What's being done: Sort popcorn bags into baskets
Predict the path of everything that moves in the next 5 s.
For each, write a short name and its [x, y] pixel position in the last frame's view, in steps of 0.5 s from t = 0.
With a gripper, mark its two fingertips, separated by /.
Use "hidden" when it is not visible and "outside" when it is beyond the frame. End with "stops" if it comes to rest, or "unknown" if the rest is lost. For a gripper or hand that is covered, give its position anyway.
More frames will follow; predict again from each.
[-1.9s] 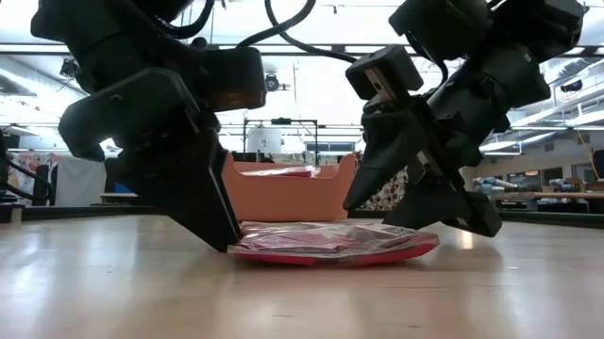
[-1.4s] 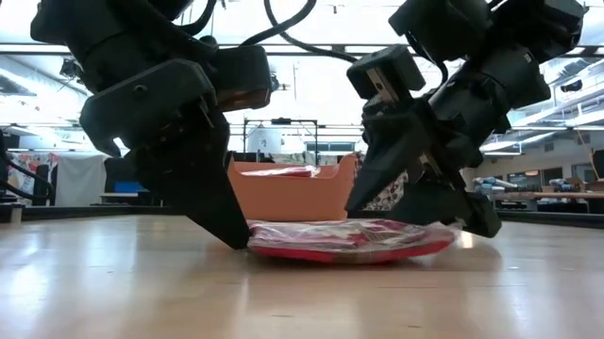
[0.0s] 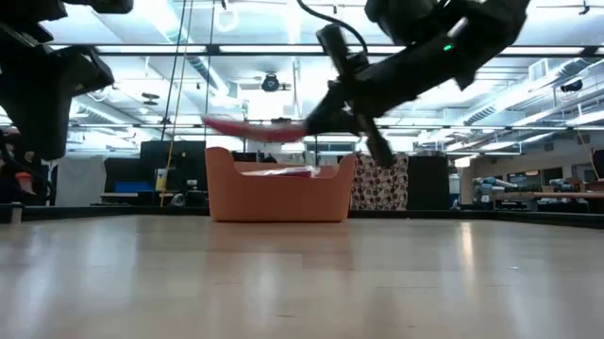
red plastic-wrapped popcorn bag: [261, 130] [291, 141] [276, 152] [272, 167] stops
robot's left gripper: [56, 160]/outside [83, 149]/[30, 133] [86, 151]/[34, 139] [59, 150]/[4, 140] [67, 89]/[46, 77] [129, 88]/[129, 81] [143, 83]/[143, 82] [128, 109]/[128, 108] [112, 123]/[112, 122] [112, 125]/[112, 125] [131, 119]/[131, 119]
robot's right gripper: [295, 134]/[295, 134] [305, 144]/[305, 144] [276, 149]/[276, 150] [267, 153]/[265, 167] [276, 136]/[275, 151] [229, 42]/[234, 60] outside outside/[358, 6] [419, 19]/[422, 25] [443, 64]/[443, 65] [465, 122]/[466, 123]

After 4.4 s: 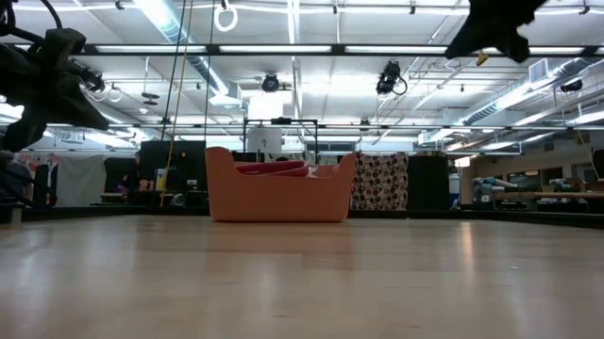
robot's left gripper: [110, 127]/[110, 126] [129, 120]/[129, 120] [135, 113]/[135, 113] [141, 95]/[141, 95] [133, 117]/[134, 116] [132, 117]/[133, 115] [133, 115]/[134, 114] [130, 107]/[131, 107] [126, 110]/[128, 109] [129, 113]/[131, 112] [134, 117]/[136, 116]
robot's right gripper: [445, 56]/[445, 57] [459, 113]/[459, 114] [479, 135]/[479, 135] [468, 117]/[468, 118] [486, 121]/[486, 122] [498, 117]/[497, 118] stops

